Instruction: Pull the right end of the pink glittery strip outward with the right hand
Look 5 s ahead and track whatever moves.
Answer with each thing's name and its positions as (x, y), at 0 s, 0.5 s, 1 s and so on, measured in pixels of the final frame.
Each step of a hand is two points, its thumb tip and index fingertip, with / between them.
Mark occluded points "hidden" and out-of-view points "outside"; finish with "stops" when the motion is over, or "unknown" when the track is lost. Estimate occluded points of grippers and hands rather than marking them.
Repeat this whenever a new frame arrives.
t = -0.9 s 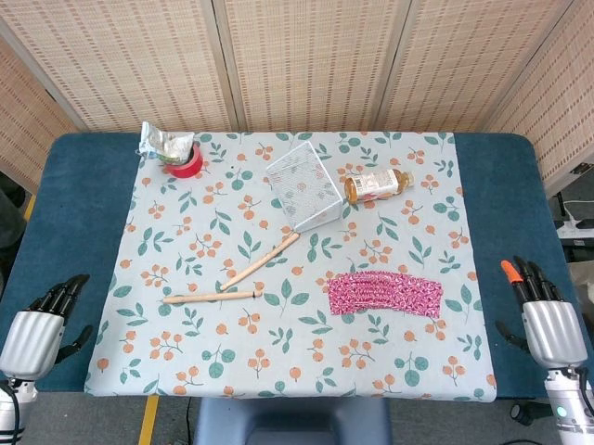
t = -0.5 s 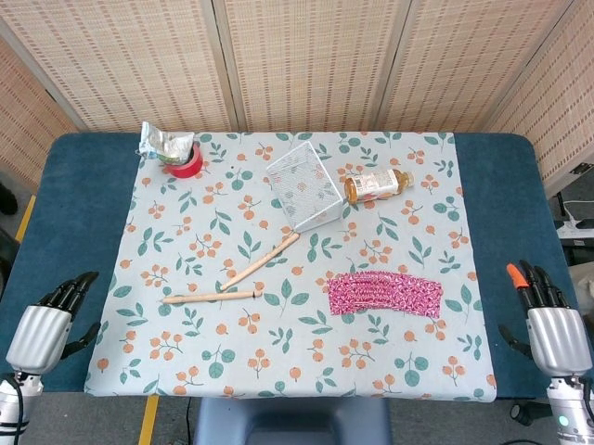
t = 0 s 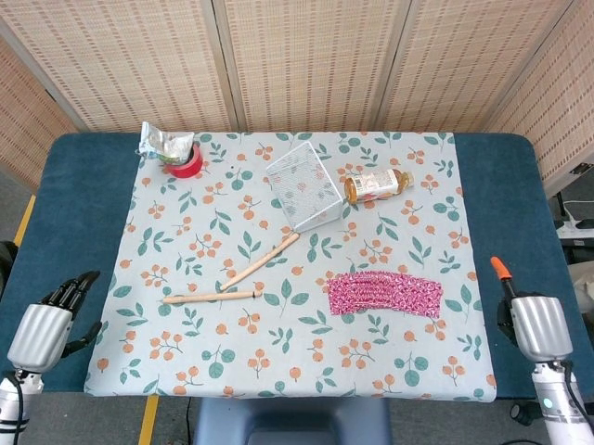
pink patterned card: (428, 299) (428, 299) (428, 299) (428, 299) (428, 299) (432, 298) (457, 294) (471, 292) stops
right robot hand: (500, 322)/(494, 259) (468, 320)/(451, 276) (452, 320)/(431, 288) (447, 321)/(428, 293) (444, 323)/(424, 297) (445, 324)/(426, 297) (468, 324)/(451, 295) (483, 321)/(466, 292) (458, 321)/(436, 291) (445, 324)/(423, 295) (447, 327)/(427, 300)

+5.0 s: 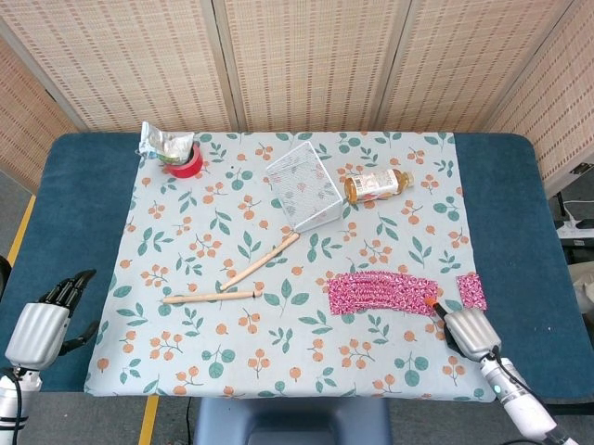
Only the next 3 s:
pink patterned card: (424, 298) (430, 295) (445, 305) (459, 314) (469, 333) (476, 353) (476, 353)
right robot hand: (447, 327)/(427, 300) (450, 326)/(431, 299) (467, 339)/(447, 309) (481, 349)/(461, 318) (483, 347)/(465, 320) (488, 328)/(484, 293) (502, 316)/(517, 258)

